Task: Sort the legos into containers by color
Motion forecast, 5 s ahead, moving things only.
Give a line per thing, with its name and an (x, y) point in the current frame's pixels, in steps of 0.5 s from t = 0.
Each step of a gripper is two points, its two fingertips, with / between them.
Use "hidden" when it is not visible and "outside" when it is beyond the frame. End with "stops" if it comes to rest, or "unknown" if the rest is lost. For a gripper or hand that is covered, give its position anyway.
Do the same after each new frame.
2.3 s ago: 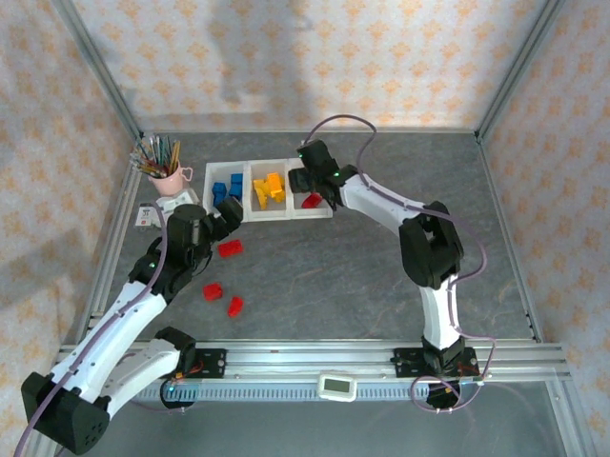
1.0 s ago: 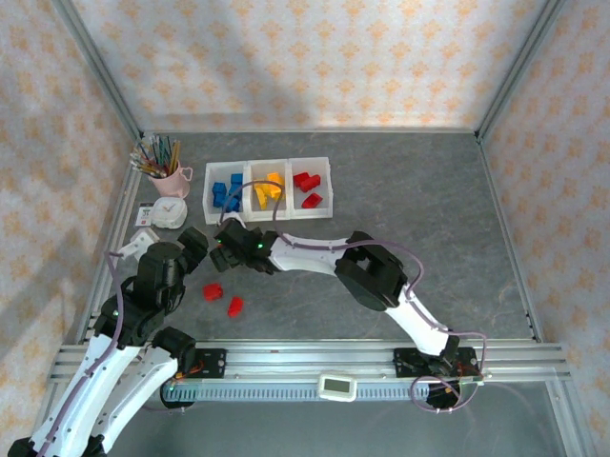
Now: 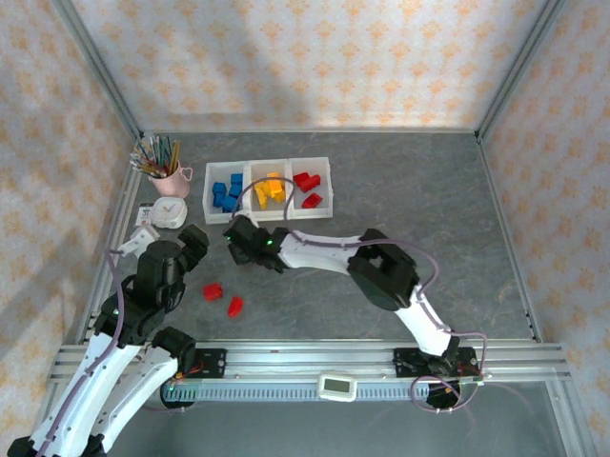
small red lego brick: (235, 307) (235, 307) (235, 307) (235, 307) (235, 307) hidden hidden hidden hidden (315, 195) (315, 195)
robot's left gripper: (170, 252)/(194, 226) (197, 229)/(224, 210) (205, 220)/(233, 202) (195, 220)/(223, 201) (181, 241)/(208, 219) (171, 253)/(196, 228) (167, 256)/(192, 230) (167, 255)/(192, 230) (178, 244)/(205, 220) (198, 225)/(225, 205) (194, 225)/(221, 204)
robot's right gripper: (233, 250)/(246, 235) (291, 184)/(309, 174) (297, 167)/(321, 155) (283, 195)/(306, 178) (256, 272)/(275, 247) (231, 312)/(244, 280) (221, 321)/(227, 292) (224, 313)/(227, 296) (255, 240)/(265, 227) (296, 176)/(313, 166) (284, 194)/(305, 178)

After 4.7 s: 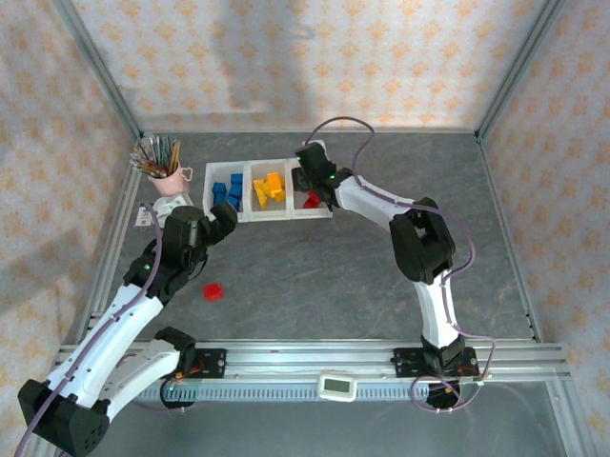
square red lego brick: (213, 291) (213, 291) (213, 291) hidden (213, 291) hidden hidden hidden hidden (318, 185) (318, 185)
robot's left gripper: (198, 224)/(226, 204) (187, 231)/(214, 209) (170, 249)/(196, 224) (164, 253)/(189, 227) (164, 253)/(189, 227) (165, 253)/(189, 227) (167, 244)/(193, 218) (198, 219)/(224, 198) (209, 214)/(234, 194) (178, 212)/(206, 190) (155, 238)/(187, 222)
robot's right gripper: (296, 177)/(315, 164) (262, 221)/(281, 200) (229, 287)/(240, 257) (201, 304)/(208, 271) (200, 304)/(202, 280) (203, 298)/(204, 284) (234, 246)/(238, 238) (311, 174)/(319, 169) (306, 166)/(323, 156) (348, 161)/(382, 152) (423, 218)/(458, 220)

